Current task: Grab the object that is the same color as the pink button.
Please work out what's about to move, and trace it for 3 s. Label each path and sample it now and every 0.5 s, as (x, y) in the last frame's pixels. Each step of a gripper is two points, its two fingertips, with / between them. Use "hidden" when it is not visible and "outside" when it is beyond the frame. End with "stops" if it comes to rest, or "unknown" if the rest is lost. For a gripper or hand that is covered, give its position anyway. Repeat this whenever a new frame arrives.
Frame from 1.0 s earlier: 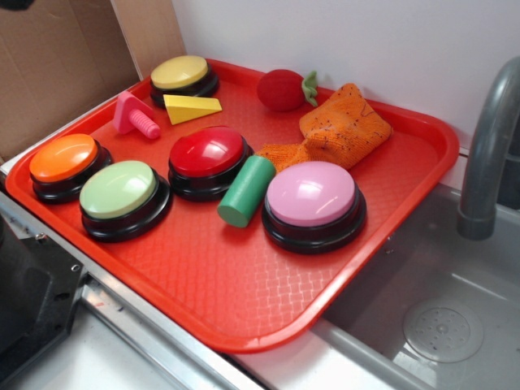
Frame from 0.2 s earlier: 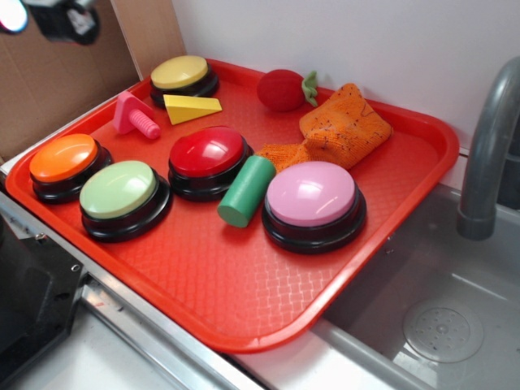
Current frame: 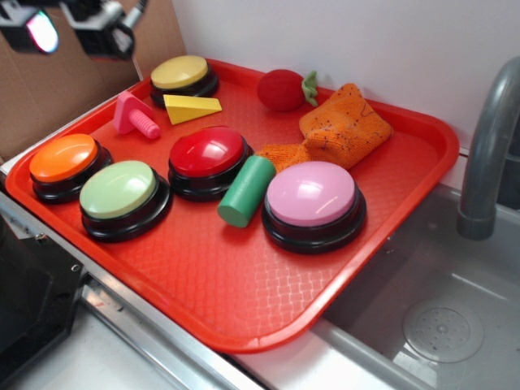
pink toy screw: (135, 115) (135, 115) (135, 115) (136, 114) (137, 113) (128, 117) (121, 106)
yellow button with black base: (184, 81) (184, 81) (184, 81) (185, 79) (185, 72) stops
robot's right gripper: (51, 50)/(113, 53) (95, 86)/(153, 88) (113, 112)/(169, 116) (125, 122)/(179, 121) (117, 127)/(164, 123) (120, 135)/(146, 131) (119, 130)/(145, 128)

